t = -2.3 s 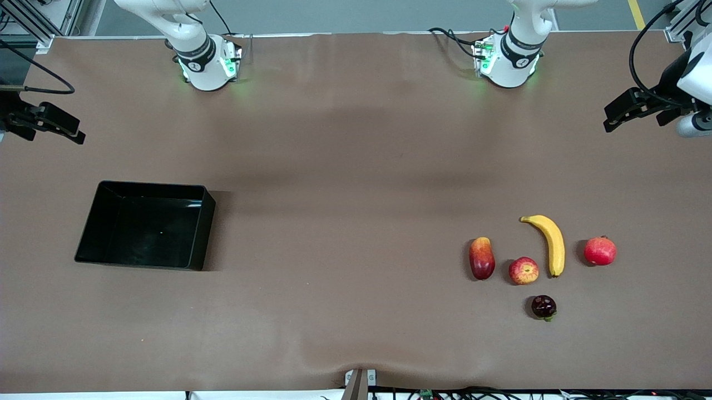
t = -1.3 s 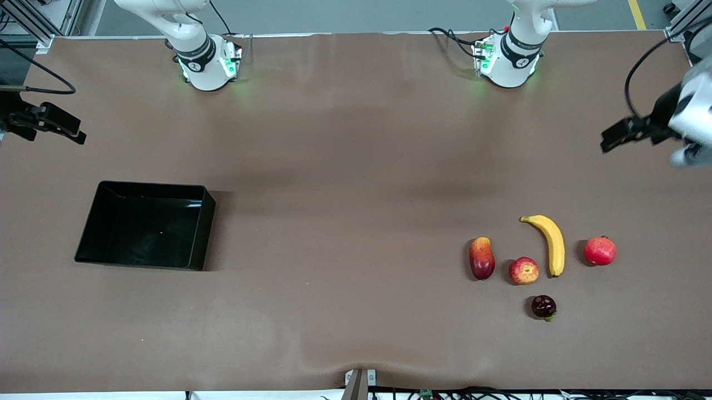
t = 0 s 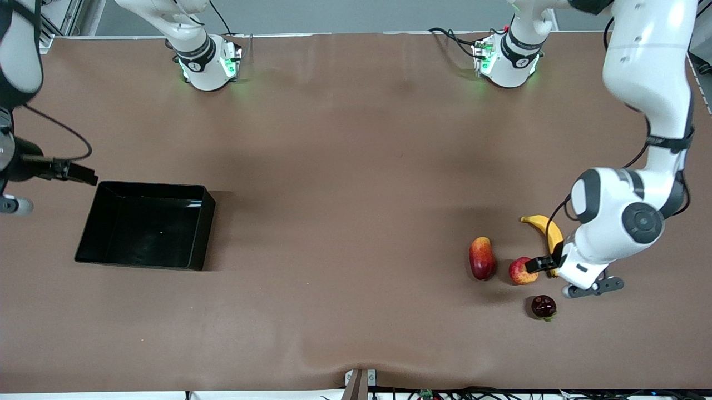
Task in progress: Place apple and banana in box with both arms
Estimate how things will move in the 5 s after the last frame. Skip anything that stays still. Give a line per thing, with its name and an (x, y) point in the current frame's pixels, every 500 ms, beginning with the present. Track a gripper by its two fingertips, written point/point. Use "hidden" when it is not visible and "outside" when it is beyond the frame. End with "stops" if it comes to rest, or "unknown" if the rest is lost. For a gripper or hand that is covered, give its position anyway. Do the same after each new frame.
black box: (146, 226) (146, 226) (146, 226) (146, 226) (147, 226) (145, 231) (197, 231) (287, 217) (327, 209) (348, 205) (370, 200)
red-yellow apple: (524, 271) (524, 271) (524, 271) (523, 269) (544, 257) (560, 243) (557, 225) (541, 204) (504, 196) (461, 193) (418, 189)
robot's left gripper: (531, 270)/(561, 264) (520, 280)/(549, 274) (507, 277)/(535, 271) (512, 274)/(534, 269) (534, 264)/(559, 258) (549, 248)/(577, 243) (541, 233)/(569, 227) (529, 208)/(559, 201) (495, 198)/(523, 190) (452, 199)/(476, 189) (406, 196)/(428, 185)
robot's right gripper: (53, 175)/(94, 181) (49, 202)/(85, 207) (55, 218)/(87, 222) (77, 225)/(106, 228) (91, 224)/(104, 225) (87, 231)/(89, 231) (136, 242)/(137, 242) (231, 220)/(233, 220) (306, 201)/(308, 201) (314, 197)/(326, 198) (285, 208)/(315, 211)

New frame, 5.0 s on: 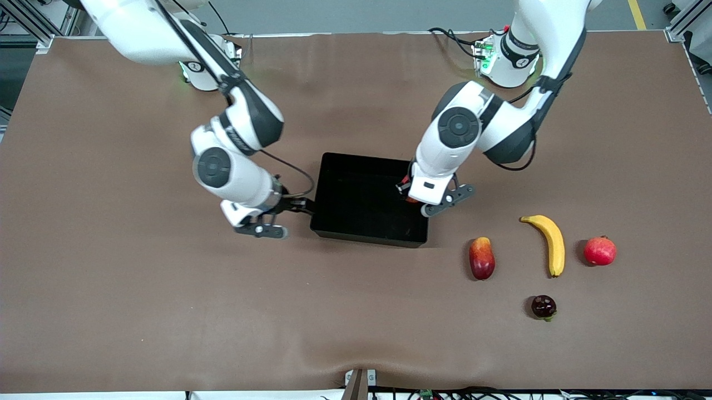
yellow banana: (551, 240) (551, 240) (551, 240) (551, 240) (551, 240) (551, 240) (551, 240) (520, 231) (465, 217) (400, 202) (369, 192)
robot's left gripper: (404, 196)/(426, 185) (401, 201)/(420, 189) (394, 199)/(413, 188) (407, 210)/(433, 193) (519, 226)/(548, 208) (536, 235)/(561, 221) (545, 234)/(559, 226) (534, 225)/(547, 219) (455, 210)/(467, 202) (378, 188)/(388, 179) (364, 182)/(374, 175)
robot's right gripper: (281, 208)/(311, 211) (202, 209)/(235, 211) (85, 188)/(124, 188) (44, 139)/(86, 141) (39, 131)/(81, 137) (35, 127)/(79, 133) (39, 131)/(83, 136) (44, 133)/(88, 138) stops

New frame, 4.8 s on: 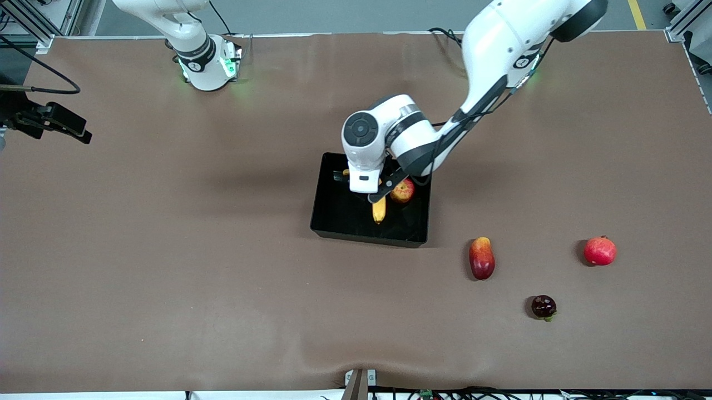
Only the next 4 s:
robot's left gripper: (366, 182)/(376, 174) (361, 188)/(372, 181) (360, 204)/(387, 191) (474, 216)/(511, 199) (581, 196)/(627, 182) (606, 162)/(652, 154) (600, 126)/(646, 118) stops

